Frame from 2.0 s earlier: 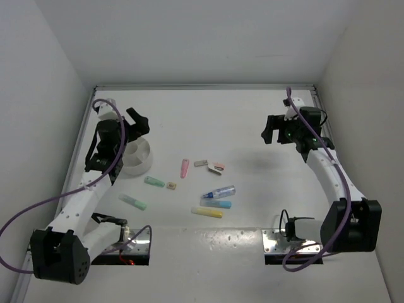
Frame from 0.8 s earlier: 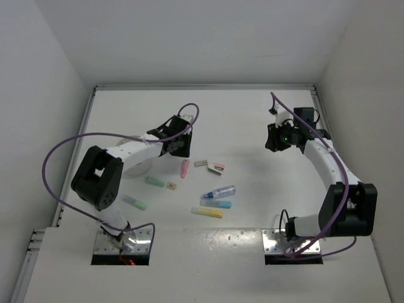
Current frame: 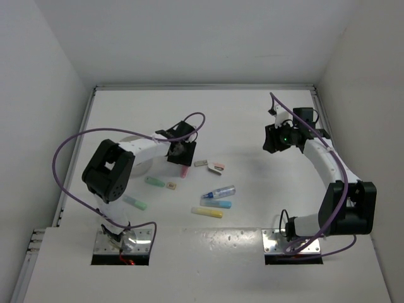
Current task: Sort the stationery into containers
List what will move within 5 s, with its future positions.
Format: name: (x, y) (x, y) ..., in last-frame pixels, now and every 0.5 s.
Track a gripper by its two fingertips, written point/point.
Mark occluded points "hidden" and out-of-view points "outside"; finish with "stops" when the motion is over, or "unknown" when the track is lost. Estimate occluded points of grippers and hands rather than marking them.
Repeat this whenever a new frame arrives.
pink utility cutter: (184, 168) (184, 167) hidden hidden hidden hidden hidden hidden hidden (146, 153) (146, 153)
robot's left gripper: (178, 162)/(189, 165) (183, 166)/(187, 167) (167, 139)/(171, 139) (139, 131)/(144, 130) (138, 137)/(143, 135) (138, 139)/(144, 137) (143, 138)/(143, 138) (166, 169)/(186, 164) (158, 176)/(168, 168) (149, 185)/(161, 175) (150, 186)/(160, 177)

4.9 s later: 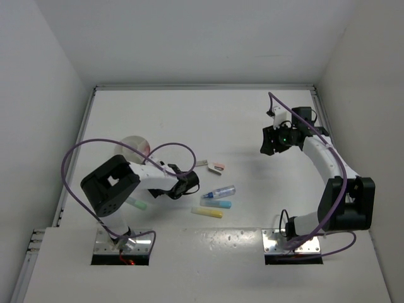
robot's left gripper: (150, 185)/(160, 176) (153, 182)/(158, 177) (174, 175)/(178, 172) (155, 149)/(159, 146) (142, 150)/(147, 147) (144, 149)/(149, 147) (146, 152)/(150, 149) (142, 155)/(145, 152) (139, 156)/(146, 151) (166, 164)/(176, 162) (169, 187)/(182, 185)

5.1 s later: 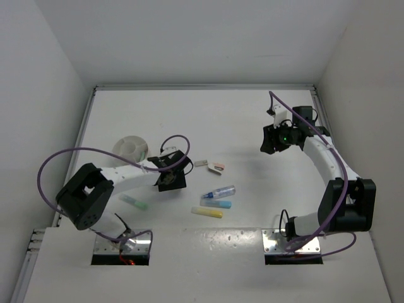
robot's left gripper: (168, 188)/(181, 186) (174, 184)/(179, 183) (153, 127)/(159, 124) (131, 132)/(136, 129) (133, 137)/(138, 135) (129, 139)/(139, 135) (130, 135)/(133, 134) (178, 154)/(191, 148) (200, 158)/(209, 144) (200, 168)/(206, 155) (195, 165)/(198, 160)

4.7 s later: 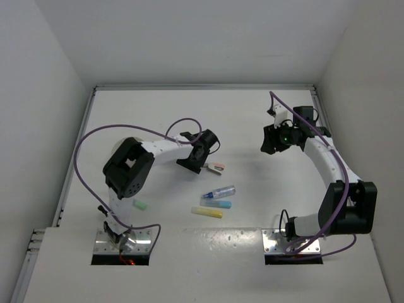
grey rectangular eraser: (201, 164) (198, 157) (171, 145) (133, 132) (134, 133) hidden hidden hidden hidden hidden hidden
robot's left gripper: (198, 168)/(203, 157) (196, 162)/(197, 161) (148, 105)/(148, 103) (123, 126)/(124, 125) (128, 129)/(129, 128) (129, 136)/(131, 135) (127, 131)/(128, 130) (194, 141)/(198, 139) (209, 165)/(218, 158) (215, 166)/(224, 157) (212, 168)/(222, 160)

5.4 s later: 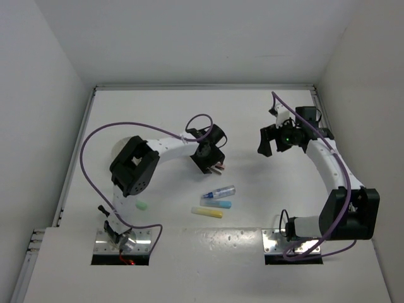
pink and white mini stapler: (217, 168) (218, 166) (215, 164) (213, 163) (212, 162) (212, 162) (212, 162) (213, 163) (209, 155) hidden hidden
robot's left gripper: (210, 171)/(220, 163) (213, 169)/(223, 161) (210, 167)/(219, 158) (209, 167)/(218, 158) (208, 166)/(216, 156) (205, 164)/(212, 153) (204, 166)/(212, 155) (208, 162)/(211, 158) (206, 158)/(210, 154) (120, 114)/(126, 110) (106, 132)/(112, 128)
robot's right gripper: (259, 150)/(275, 143) (259, 150)/(276, 142) (259, 150)/(276, 142) (259, 150)/(276, 142) (259, 150)/(276, 142) (259, 149)/(276, 141) (259, 149)/(276, 141) (259, 149)/(276, 141) (260, 148)/(275, 141) (266, 145)/(266, 145) (266, 146)/(266, 146)

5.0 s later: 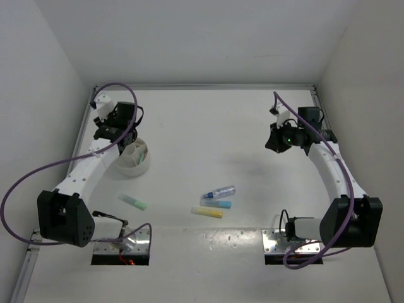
clear bottle with blue cap: (219, 192) (219, 192) (219, 192) (219, 192) (219, 192) (219, 192) (219, 192) (219, 192) (219, 193) (206, 180) (177, 151)
robot's left gripper: (106, 132)/(112, 128) (101, 143)/(107, 139) (106, 143)/(112, 139) (105, 145)/(114, 138) (107, 125)/(107, 125) (156, 174)/(162, 171) (170, 164)/(190, 164) (146, 163)/(166, 158) (134, 166)/(153, 159) (128, 169)/(148, 162) (112, 172)/(128, 160)
robot's right gripper: (266, 146)/(266, 146) (266, 146)/(266, 146) (266, 146)/(266, 146) (266, 146)/(266, 146) (258, 151)/(273, 142) (256, 157)/(261, 153) (241, 185)/(242, 165) (231, 191)/(227, 181) (226, 197)/(222, 189) (221, 194)/(219, 189) (170, 146)/(171, 140)

